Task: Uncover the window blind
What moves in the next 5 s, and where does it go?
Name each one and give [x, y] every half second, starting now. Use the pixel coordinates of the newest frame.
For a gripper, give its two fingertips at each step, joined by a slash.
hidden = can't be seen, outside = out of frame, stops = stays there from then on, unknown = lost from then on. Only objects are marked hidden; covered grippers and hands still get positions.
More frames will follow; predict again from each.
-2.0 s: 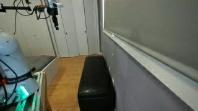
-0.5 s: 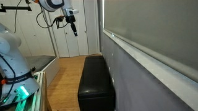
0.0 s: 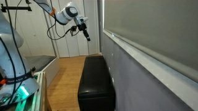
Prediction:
gripper: [90, 41]/[89, 40] [95, 44]/[94, 44] [95, 44]/[94, 44] [98, 47]/[97, 47] [104, 51]/[103, 50] [108, 52]/[107, 51] [111, 53]/[109, 52] [113, 55]/[112, 53] [112, 55]/[112, 54] [112, 55]/[112, 55] [110, 56]/[110, 55]

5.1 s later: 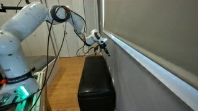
gray roller shade: [158, 29] [157, 41] [157, 37] [158, 28] [158, 29] [157, 36] [157, 42] [157, 37] [157, 29] [157, 28] [152, 34]
white pull cord: [111, 46] [108, 49] [108, 47] [109, 44] [109, 45] [108, 47] [108, 49] [108, 48] [109, 45] [110, 44] [105, 43]
gripper: [110, 56]/[109, 56] [107, 59]/[107, 59] [107, 57]/[107, 57] [106, 53]/[106, 53] [106, 54]/[106, 54] [106, 56]/[106, 56] [106, 60]/[106, 59] [107, 57]/[106, 57] [107, 54]/[107, 53] [106, 53]/[106, 53] [102, 53]/[102, 53]

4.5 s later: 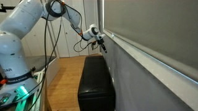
gray roller shade: [158, 28] [152, 34] [146, 39] [122, 40] [85, 36] [48, 33] [106, 39] [57, 43] [82, 49] [100, 32] [116, 11]
white pull cord: [110, 44] [105, 43] [100, 43] [96, 42] [94, 42] [91, 41] [91, 42] hidden hidden hidden [96, 33]
gripper: [107, 53]/[106, 52] [102, 53]/[102, 53] [97, 51]/[96, 51] [91, 48]/[91, 48] [91, 49]/[91, 49] [89, 50]/[88, 50] [89, 50]/[88, 50] [88, 53]/[88, 53] [88, 51]/[88, 52] [89, 46]/[88, 46] [91, 43]/[91, 43]

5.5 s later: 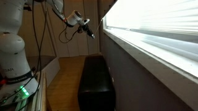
white pull cord: [98, 28] [100, 22] [101, 14] [102, 10] [104, 5] [105, 2] [109, 1] [113, 2] hidden hidden hidden
gripper: [94, 38]/[94, 38] [97, 31]/[97, 31] [99, 23]/[99, 23] [101, 17]/[101, 18] [101, 16]/[101, 17] [105, 4]/[105, 5] [108, 2]/[108, 3] [110, 7]/[111, 10] [108, 8]/[110, 13] [105, 11]/[107, 17] [101, 17]/[101, 24]

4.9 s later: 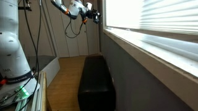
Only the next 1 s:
gripper: [101, 16]/[102, 23] [97, 25]/[95, 30] [92, 31]/[90, 33]

